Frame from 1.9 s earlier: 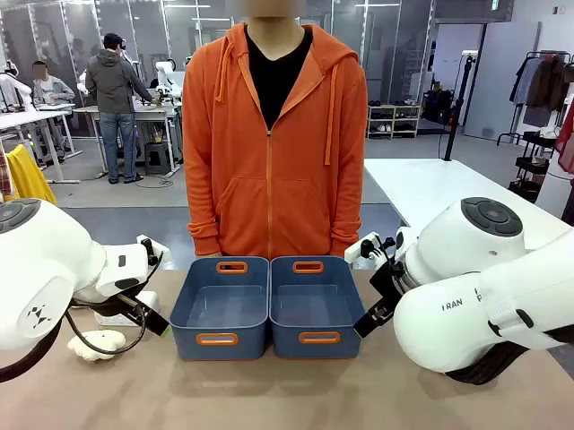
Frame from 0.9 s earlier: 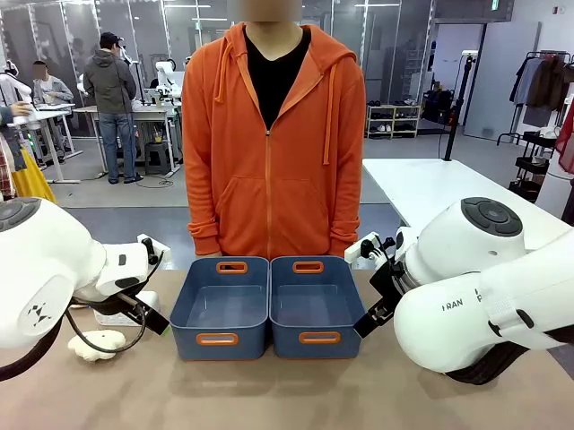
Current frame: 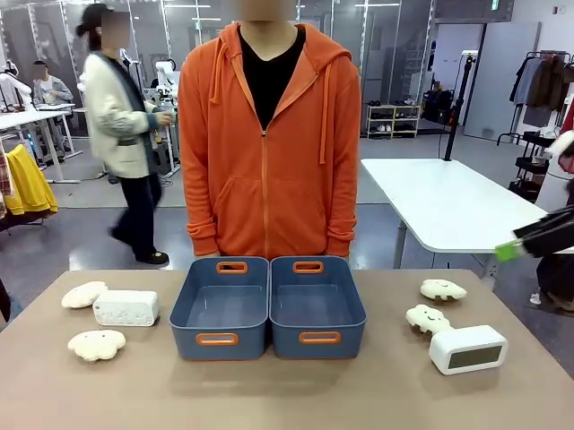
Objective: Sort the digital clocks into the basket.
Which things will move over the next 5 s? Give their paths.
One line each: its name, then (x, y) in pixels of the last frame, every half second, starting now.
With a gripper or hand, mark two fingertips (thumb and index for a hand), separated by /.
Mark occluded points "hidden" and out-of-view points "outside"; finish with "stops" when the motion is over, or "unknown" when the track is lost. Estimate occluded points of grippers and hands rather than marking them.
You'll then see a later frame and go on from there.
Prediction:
white cloud plush toy: (85, 295) (85, 295) (106, 288) (128, 282) (152, 262) (221, 225) (293, 271) (304, 297) stops
hand on the left: (219, 266)/(212, 275) (214, 260)/(205, 271) (189, 268)/(175, 277) (164, 275)/(146, 283) (166, 258)/(150, 268) (232, 214)/(224, 224) (308, 270)/(296, 282) (319, 267)/(306, 281) outside outside (235, 263)/(228, 273)
hand on the right: outside (323, 265)/(329, 274) (324, 266)/(331, 275) (326, 267)/(332, 276) outside (341, 271)/(347, 279) (344, 268)/(350, 277) (346, 261)/(351, 270) (343, 256)/(350, 264) (339, 251)/(348, 259) (342, 258)/(349, 267)
robot's right gripper: (514, 238)/(497, 253) (534, 232)/(516, 245) (534, 232)/(516, 246) (534, 232)/(517, 246) (535, 232)/(517, 246) (535, 232)/(517, 246) (535, 232)/(517, 246) (535, 232)/(517, 246) (508, 252)/(509, 284) (467, 283)/(491, 319) (458, 314)/(482, 348)

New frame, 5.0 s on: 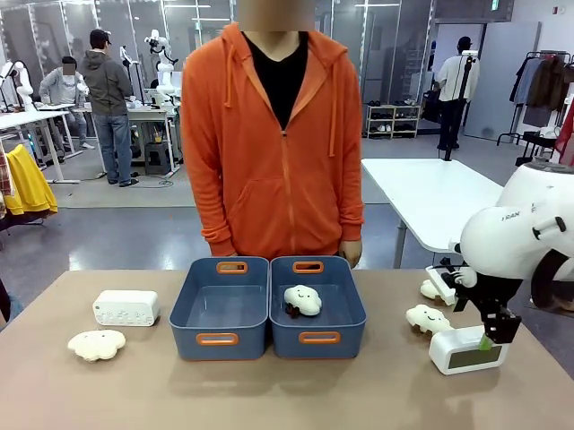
white digital clock: (468, 349) (468, 349) (429, 312) (390, 275) (327, 243) (241, 261) (223, 283) (222, 304) (223, 313) stops
white cloud plush toy: (443, 289) (443, 289) (443, 289) (443, 289) (443, 289) (434, 289) hidden (316, 307) stops
hand on the left: (235, 263)/(228, 273) (253, 261)/(246, 270) (247, 260)/(240, 269) (242, 259)/(235, 268) (237, 258)/(230, 267) outside outside outside outside outside outside
hand on the right: (342, 258)/(349, 267) (351, 266)/(358, 274) (376, 260)/(385, 268) (401, 255)/(412, 261) (423, 256)/(440, 262) (416, 282)/(439, 294) outside (309, 316)/(329, 323) outside outside outside
robot's right gripper: (458, 314)/(482, 348) (457, 345)/(472, 365) (461, 353)/(469, 365) (450, 317)/(459, 335) (329, 239)/(330, 258) (233, 254)/(229, 275) (223, 274)/(219, 293) (221, 284)/(214, 311) (220, 276)/(210, 309) stops

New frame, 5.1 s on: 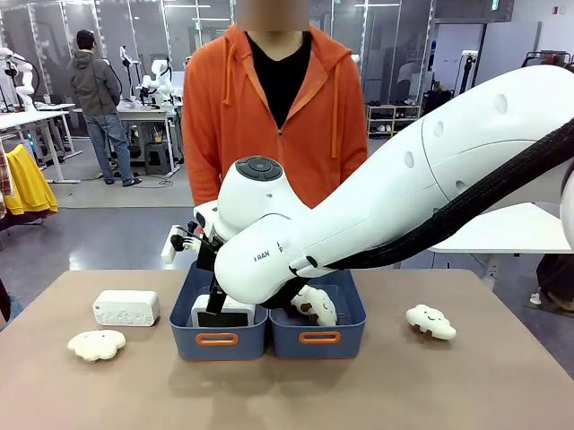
white cloud plush toy: (97, 345) (97, 345) (97, 345) (97, 345) (97, 345) (97, 345) (97, 345) (96, 345) (110, 326) (201, 257) (308, 269)
hand on the left: outside outside (221, 263)/(214, 272) (235, 260)/(228, 269) (239, 255)/(233, 265) (181, 258)/(170, 267) (125, 288)/(105, 305) (112, 327)/(80, 354) (130, 315)/(104, 347) (219, 250)/(200, 273) (323, 266)/(307, 280)
hand on the right: outside outside (342, 257)/(350, 266) (344, 265)/(351, 273) (349, 271)/(356, 279) (352, 271)/(359, 279) outside (315, 262)/(321, 271) (318, 261)/(324, 270) (333, 263)/(339, 272) (346, 261)/(352, 270)
robot's left gripper: outside outside outside outside outside outside outside outside outside outside (47, 228)/(35, 199)
robot's right gripper: (220, 277)/(211, 310) (223, 266)/(210, 297) (308, 235)/(293, 253) (443, 266)/(424, 275) (480, 260)/(463, 272) (490, 261)/(472, 272) stops

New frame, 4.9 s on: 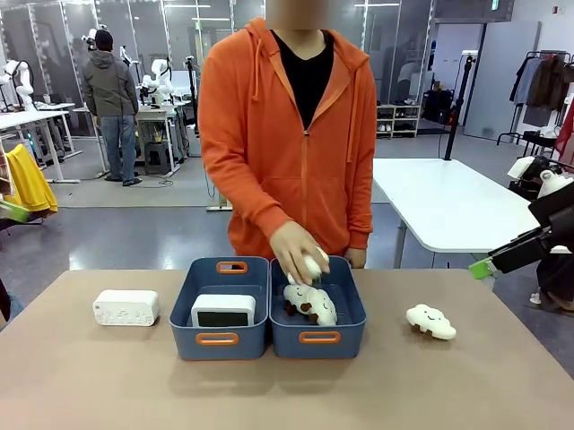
white digital clock: (126, 308) (126, 308) (126, 308) (126, 308) (126, 308) (126, 308) (126, 308) (130, 304) (148, 284) (165, 264) (181, 252)
white cloud plush toy: (318, 306) (323, 310) (328, 315) stops
white cloud plush toy: (308, 266) (308, 278) (309, 291) (309, 293) (309, 293) (309, 293) (309, 293) (309, 293) (306, 294) (303, 295) (300, 296)
white cloud plush toy: (430, 322) (430, 322) (430, 322) (430, 322) (430, 322) (430, 322) (430, 322) (423, 320) (388, 306) (352, 293) (324, 284)
hand on the left: (326, 270)/(309, 283) (311, 253)/(300, 266) (295, 237)/(292, 249) (270, 243)/(266, 254) (242, 254)/(236, 265) (233, 259)/(226, 268) (248, 256)/(242, 266) (254, 253)/(247, 263) (252, 252)/(245, 263) (249, 251)/(243, 262) (246, 252)/(239, 263)
hand on the right: (346, 262)/(352, 270) (345, 261)/(352, 269) (345, 261)/(352, 269) (343, 259)/(351, 267) (341, 257)/(349, 266) (361, 259)/(366, 266) (401, 272)/(414, 280) (396, 300)/(420, 317) (364, 289)/(381, 305) (333, 277)/(342, 293) (312, 263)/(315, 279)
robot's left gripper: (15, 211)/(0, 185) (97, 273)/(99, 236) (106, 298)/(114, 268) (116, 308)/(124, 283) (117, 313)/(129, 289) (120, 308)/(132, 284) (119, 316)/(128, 295) (121, 320)/(127, 306) (120, 296)/(122, 286) (134, 243)/(133, 237) (191, 267)/(184, 259)

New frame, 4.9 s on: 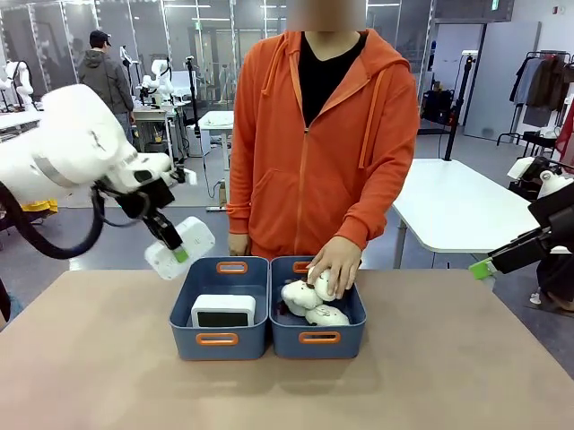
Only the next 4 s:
white digital clock: (179, 248) (190, 269) (203, 280) (218, 284) (234, 289) stops
hand on the right: (309, 268)/(311, 283) (326, 242)/(332, 262) (335, 236)/(341, 254) (337, 242)/(343, 256) (339, 249)/(345, 257) (342, 258)/(348, 265) (345, 268)/(351, 275) (352, 271)/(358, 280) (357, 271)/(363, 280)
robot's left gripper: (184, 260)/(177, 253) (199, 280)/(186, 270) (202, 278)/(186, 266) (200, 273)/(183, 261) (201, 274)/(185, 262) (196, 269)/(180, 259) (97, 187)/(94, 188) (52, 185)/(50, 179) (54, 177)/(53, 172)

